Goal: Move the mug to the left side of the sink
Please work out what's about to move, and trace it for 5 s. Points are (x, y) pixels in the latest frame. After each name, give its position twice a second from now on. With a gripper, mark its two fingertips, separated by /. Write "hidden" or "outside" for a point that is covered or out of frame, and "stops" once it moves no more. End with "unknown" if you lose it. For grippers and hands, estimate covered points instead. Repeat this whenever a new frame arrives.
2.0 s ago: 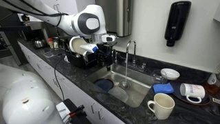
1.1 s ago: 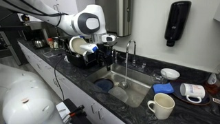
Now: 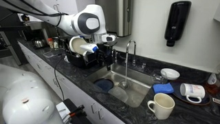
gripper: (109, 70)/(101, 66) (114, 65)/(105, 63) (120, 72)/(110, 69) (126, 86)/(118, 79) (127, 96)/(123, 86) (127, 95)/(123, 86) (132, 91)/(129, 81) (137, 94)/(134, 83) (146, 108)/(141, 95) (152, 112)/(147, 102) (151, 108)/(149, 105)

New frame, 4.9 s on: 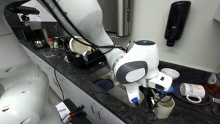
cream mug: (163, 106) (162, 104) (155, 89) (142, 75) (127, 68) (122, 66) (118, 69) (117, 69) (115, 67) (110, 63) (106, 59)
gripper: (151, 108)/(149, 105) (151, 106)/(149, 104) (148, 95)/(146, 93) (137, 76)/(135, 75) (124, 66)/(122, 66) (122, 65)/(120, 65) (120, 68)/(118, 69) (120, 68)/(118, 69) (118, 67)/(117, 67) (114, 63)/(113, 63) (109, 57)/(108, 58)

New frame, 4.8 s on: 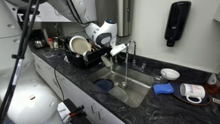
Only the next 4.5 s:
cream mug: (107, 60) (104, 59) (102, 58) (102, 59) (100, 62) (100, 60) (100, 58) (102, 59) stops
gripper: (111, 59)/(110, 60) (107, 56)/(106, 57) (107, 58)/(106, 59) (106, 59)/(106, 60) (104, 61)/(104, 62) (104, 60)/(103, 60) (103, 59)/(102, 60) (105, 58)/(101, 59) (105, 55)/(98, 57) (99, 54)/(91, 56)

